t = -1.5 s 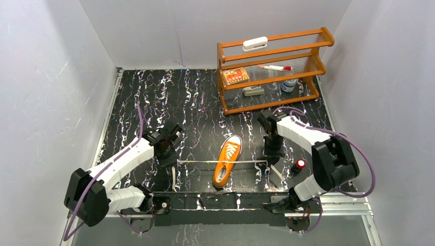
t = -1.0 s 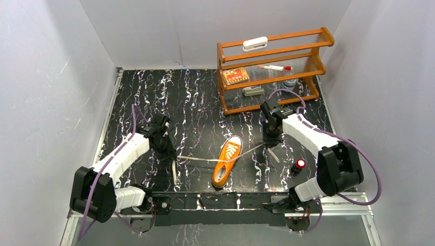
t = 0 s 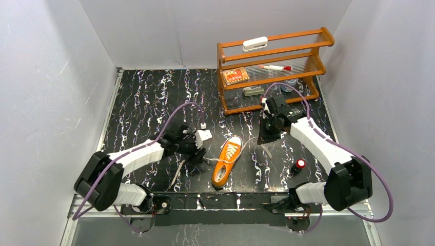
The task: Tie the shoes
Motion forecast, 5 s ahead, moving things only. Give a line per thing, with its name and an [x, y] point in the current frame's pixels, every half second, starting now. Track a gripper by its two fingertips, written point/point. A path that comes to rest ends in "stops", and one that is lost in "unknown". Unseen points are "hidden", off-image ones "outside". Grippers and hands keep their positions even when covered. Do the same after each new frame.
orange sneaker: [227, 161] [226, 161] [225, 162] [222, 160] [222, 160] [222, 160] [219, 155] stops
white shoelace: [220, 159] [217, 158] [215, 157] [213, 152] [216, 155] [214, 160] [215, 151] [213, 148] stops
robot's left gripper: [199, 152]/[203, 162] [207, 155]/[208, 156] [209, 148]/[209, 149] [209, 148]/[210, 149] [213, 147]/[213, 147] [215, 153]/[216, 152] [222, 143]/[223, 143] [211, 148]/[212, 148] [218, 150]/[219, 150] [219, 152]/[219, 153] [220, 145]/[221, 146]
robot's right gripper: [259, 143]/[259, 143] [259, 143]/[259, 143] [241, 154]/[241, 154] [227, 132]/[227, 132] [236, 149]/[236, 149] [226, 151]/[226, 151] [229, 145]/[229, 145] [225, 133]/[225, 133] [217, 118]/[217, 118] [203, 120]/[203, 120] [199, 130]/[199, 130]

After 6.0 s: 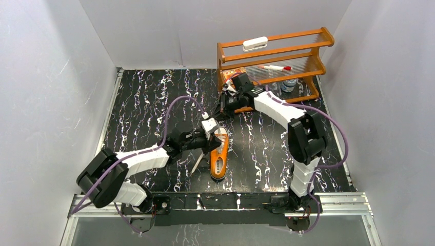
white shoelace: [212, 146] [211, 148] [211, 148] [211, 148] [210, 149] [210, 149] [211, 151] [211, 155] stops
robot's left gripper: [223, 143]/[224, 144] [224, 149]/[224, 150] [224, 149]/[224, 150] [218, 149]/[219, 149] [219, 148]/[219, 149] [221, 147]/[222, 148] [218, 146]/[219, 147] [213, 146]/[214, 147] [212, 139]/[212, 140] stops
robot's right gripper: [209, 121]/[209, 121] [199, 141]/[199, 141] [200, 145]/[200, 145] [198, 124]/[198, 124] [187, 144]/[193, 146] [192, 146]/[207, 148] [212, 120]/[225, 125] [220, 147]/[232, 143] [202, 167]/[209, 157] [201, 158]/[208, 149] [202, 155]/[202, 155]

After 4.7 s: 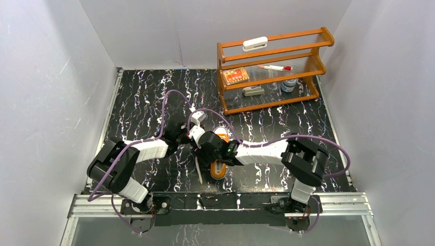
white shoelace: [209, 154] [209, 154] [211, 155] [216, 156] stops
robot's left gripper: [212, 142]/[212, 142] [210, 141]/[210, 141] [212, 138]/[213, 138] [213, 141]/[214, 141] [213, 142]/[213, 142] [212, 144]/[213, 144] [212, 145]/[213, 145] [212, 145]/[212, 145] [212, 144]/[212, 144] [211, 145]/[211, 145] [206, 155]/[206, 155]
robot's right gripper: [201, 158]/[208, 149] [202, 155]/[202, 155] [215, 154]/[215, 154] [236, 160]/[236, 160] [235, 163]/[239, 161] [220, 157]/[223, 152] [221, 159]/[224, 154] [222, 159]/[223, 157] [223, 160]/[223, 159] [223, 155]/[223, 155] [224, 155]/[224, 155]

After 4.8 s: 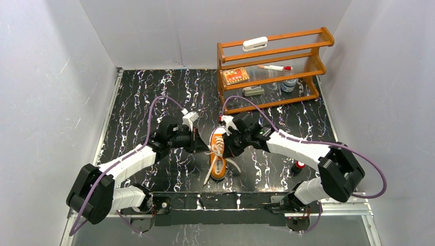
robot's left gripper: [209, 148]/[210, 149] [204, 157]/[205, 157] [199, 162]/[201, 162] [190, 151]/[201, 152] [205, 140]/[214, 142] [211, 146]/[216, 146] [214, 147]/[216, 147] stops

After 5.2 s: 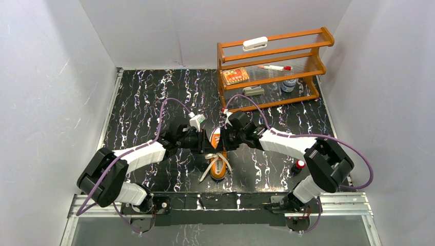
robot's left gripper: [214, 151]/[217, 151] [213, 151]/[218, 151] [215, 153]/[216, 153] [215, 151]/[215, 152] [215, 150]/[216, 150] [215, 149]/[216, 150] [220, 148]/[221, 149] [221, 150]/[222, 151] stops
robot's right gripper: [216, 150]/[216, 150] [216, 150]/[216, 150] [217, 150]/[217, 150] [215, 149]/[221, 147] [218, 147]/[220, 147] [219, 147]/[219, 147] [218, 148]/[218, 148] [221, 147]/[224, 147] [227, 151]/[229, 149] [222, 156]/[223, 152] [223, 154]/[224, 150]

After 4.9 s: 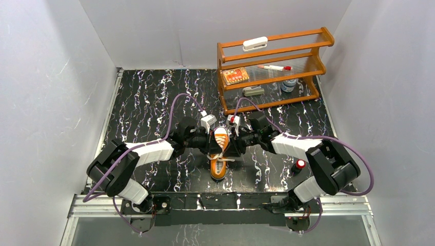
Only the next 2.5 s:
robot's left gripper: [223, 151]/[223, 151] [223, 151]/[224, 151] [216, 150]/[220, 152] [207, 149]/[216, 152] [212, 153]/[213, 153] [209, 161]/[210, 161]
robot's right gripper: [223, 155]/[224, 151] [222, 154]/[223, 151] [222, 153]/[222, 153] [222, 153]/[222, 153] [224, 151]/[224, 151] [233, 149]/[233, 149]

